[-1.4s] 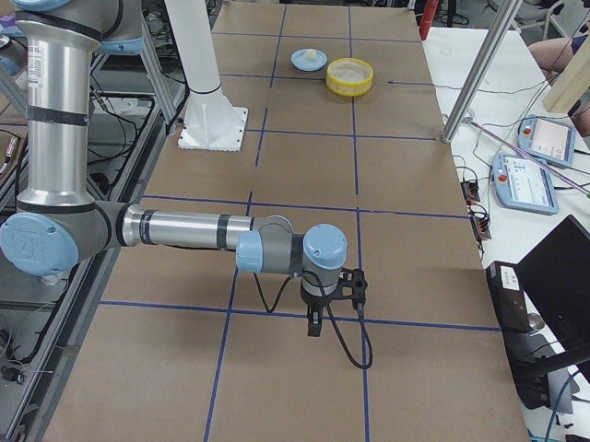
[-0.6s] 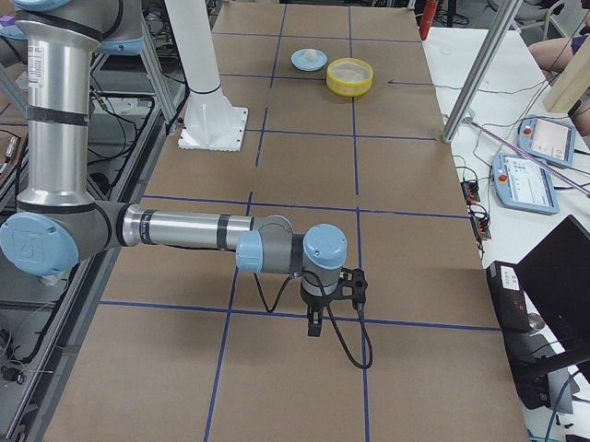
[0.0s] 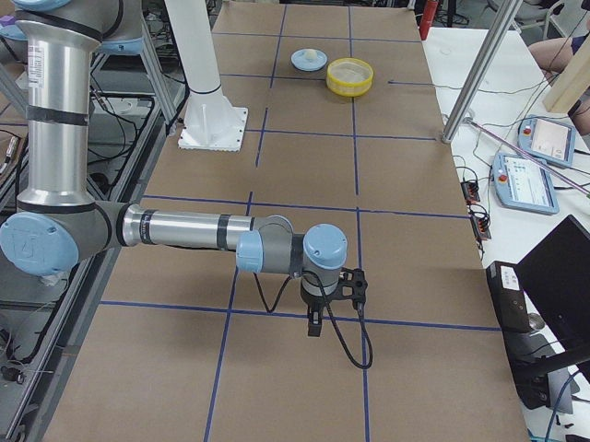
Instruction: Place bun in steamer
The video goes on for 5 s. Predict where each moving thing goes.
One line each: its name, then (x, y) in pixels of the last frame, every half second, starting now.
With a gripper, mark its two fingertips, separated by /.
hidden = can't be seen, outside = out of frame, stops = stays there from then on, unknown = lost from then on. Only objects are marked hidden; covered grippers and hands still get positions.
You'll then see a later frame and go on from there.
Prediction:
white bun: (311, 55) (311, 55) (311, 55) (311, 55) (311, 55) (311, 55) (311, 55) (311, 55) (311, 54) (324, 51) (337, 57)
robot's left gripper: outside/(336, 0) (339, 23)/(335, 31) (329, 40)/(324, 49) (315, 46)/(309, 55) (314, 51)/(309, 60) (314, 55)/(309, 63) (312, 57)/(308, 64) (309, 59)/(306, 65) (309, 60)/(307, 63) (320, 55)/(318, 57) (339, 63)/(338, 65)

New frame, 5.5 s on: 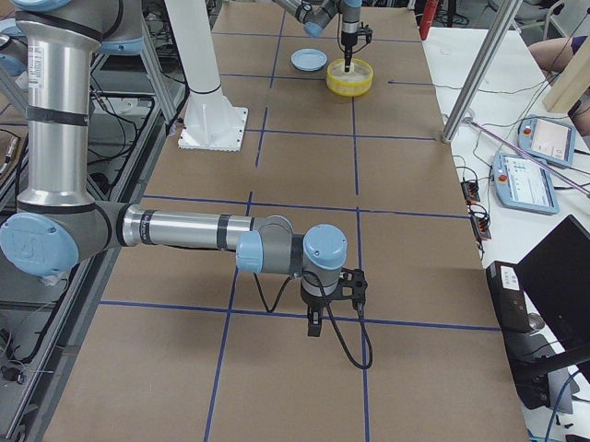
robot's left gripper: (345, 72)/(345, 75) (345, 74)/(345, 78) (342, 78)/(342, 81) (342, 78)/(341, 83) (346, 70)/(345, 79) (357, 41)/(355, 51) (353, 4)/(350, 12) outside outside stops

